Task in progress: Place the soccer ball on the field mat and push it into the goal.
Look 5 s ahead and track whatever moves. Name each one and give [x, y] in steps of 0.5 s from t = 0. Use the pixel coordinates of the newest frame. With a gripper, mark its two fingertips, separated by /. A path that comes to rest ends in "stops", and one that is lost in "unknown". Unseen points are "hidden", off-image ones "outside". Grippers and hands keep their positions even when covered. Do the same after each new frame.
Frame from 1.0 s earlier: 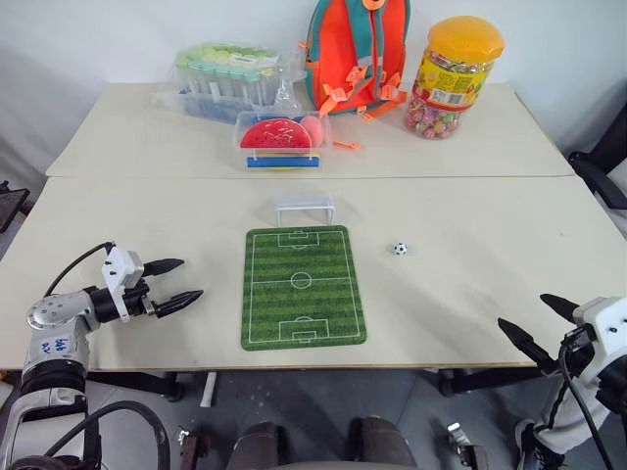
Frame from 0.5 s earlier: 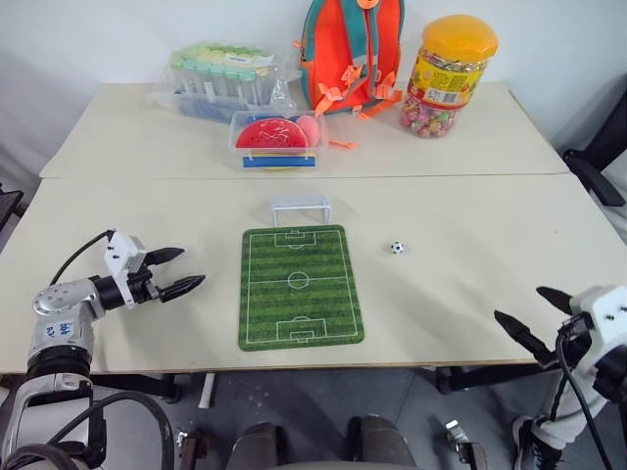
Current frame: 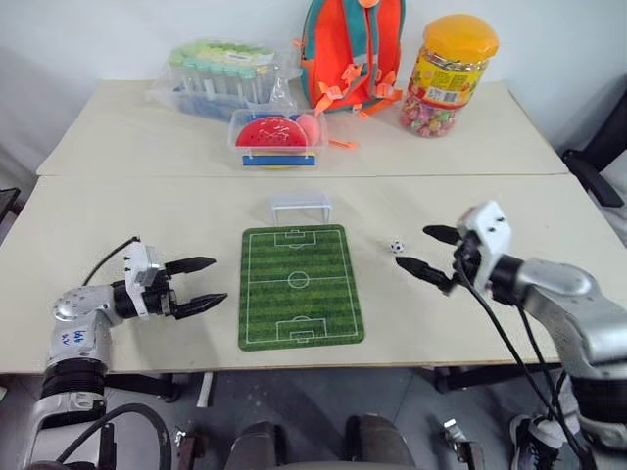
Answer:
small soccer ball: [397, 248] [401, 249] [396, 244] [313, 292] [295, 314] [299, 318] [304, 321] [304, 305] [302, 286] [309, 237] [318, 210]
left gripper: [217, 260]/[227, 295] [217, 281]/[224, 321] [217, 279]/[224, 320] [222, 283]/[228, 325] [223, 285]/[229, 328] [223, 284]/[229, 327] [223, 284]/[229, 327] [213, 283]/[219, 327] [199, 281]/[205, 328] [197, 269]/[207, 312] [198, 260]/[212, 297]
right gripper: [422, 229]/[395, 258] [406, 236]/[382, 259] [393, 237]/[383, 250] [305, 285]/[303, 301] [287, 305]/[286, 326] [291, 306]/[290, 333] [296, 307]/[294, 341] [296, 295]/[295, 319] [298, 284]/[297, 294] [352, 231]/[347, 240] [393, 232]/[385, 249]

